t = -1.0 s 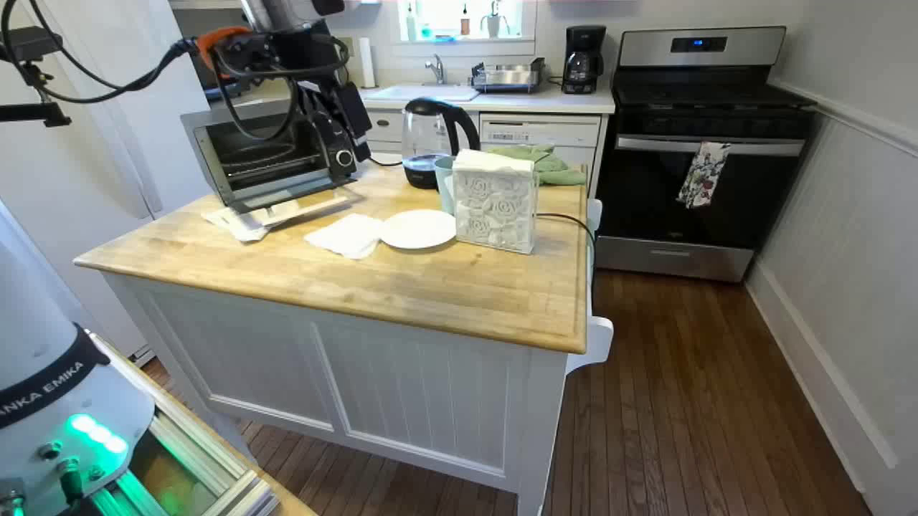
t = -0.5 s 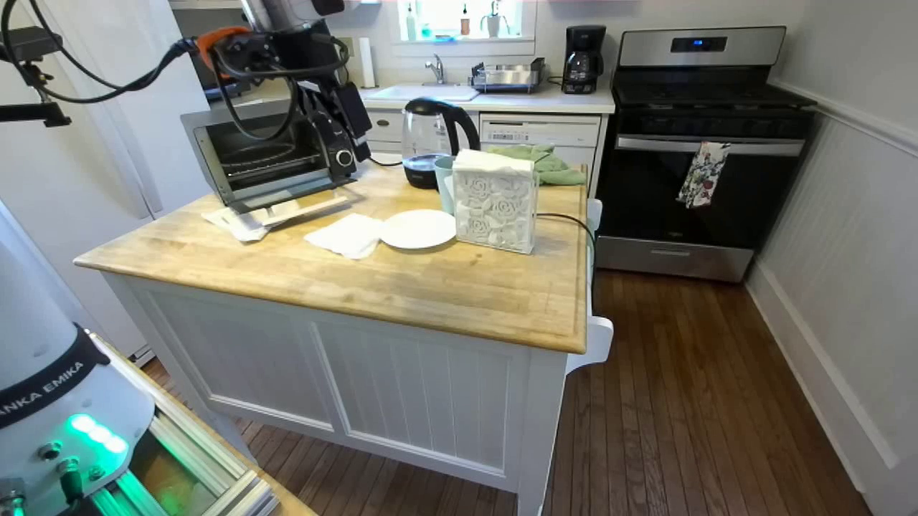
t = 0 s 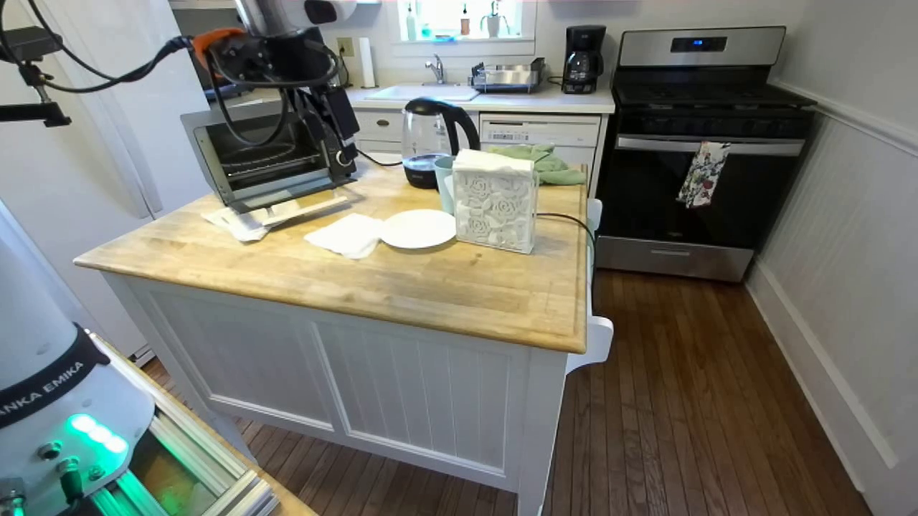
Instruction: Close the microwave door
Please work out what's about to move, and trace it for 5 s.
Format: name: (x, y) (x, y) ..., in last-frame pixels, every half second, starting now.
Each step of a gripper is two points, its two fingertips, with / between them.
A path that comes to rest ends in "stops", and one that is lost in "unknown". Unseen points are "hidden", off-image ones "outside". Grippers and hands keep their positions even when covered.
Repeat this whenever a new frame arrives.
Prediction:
glass toaster oven door with handle: (293, 201) (293, 201) (293, 201) (293, 201) (293, 201) (293, 201) (293, 201) (293, 201) (291, 195) (284, 177) (278, 168)
gripper: (352, 157)/(323, 141) (323, 159)/(301, 137) (328, 166)/(315, 145) (330, 162)/(325, 154) (333, 180)/(333, 180) (345, 190)/(345, 190) (353, 187)/(353, 186) (355, 186)/(355, 186) (355, 177)/(355, 177) (342, 148)/(342, 148) (324, 122)/(324, 122)

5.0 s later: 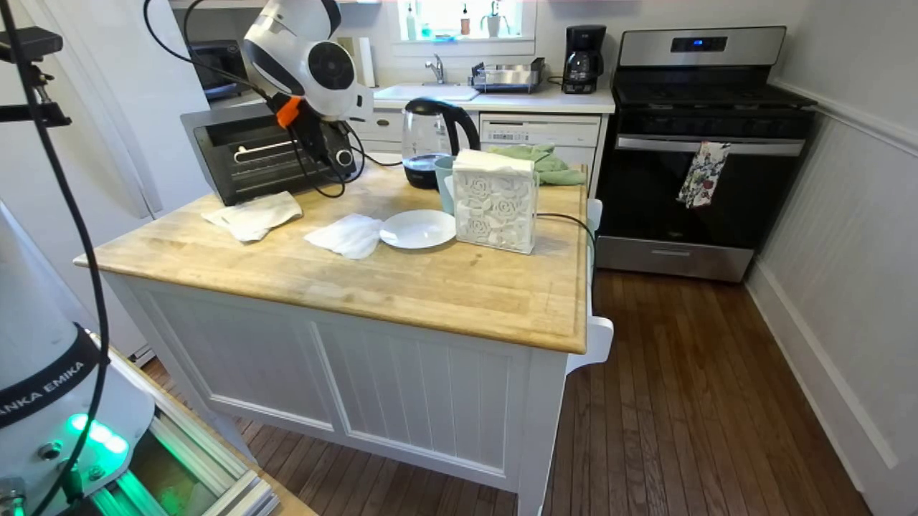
gripper: (324, 122)/(324, 122) (317, 123)/(317, 123) (325, 120)/(325, 120) (337, 127)/(336, 127) (328, 131)/(328, 131) (321, 131)/(321, 131) (318, 128)/(318, 127) (315, 121)/(314, 121) (317, 119)/(317, 119) (331, 140)/(328, 137) (324, 179)/(307, 164)

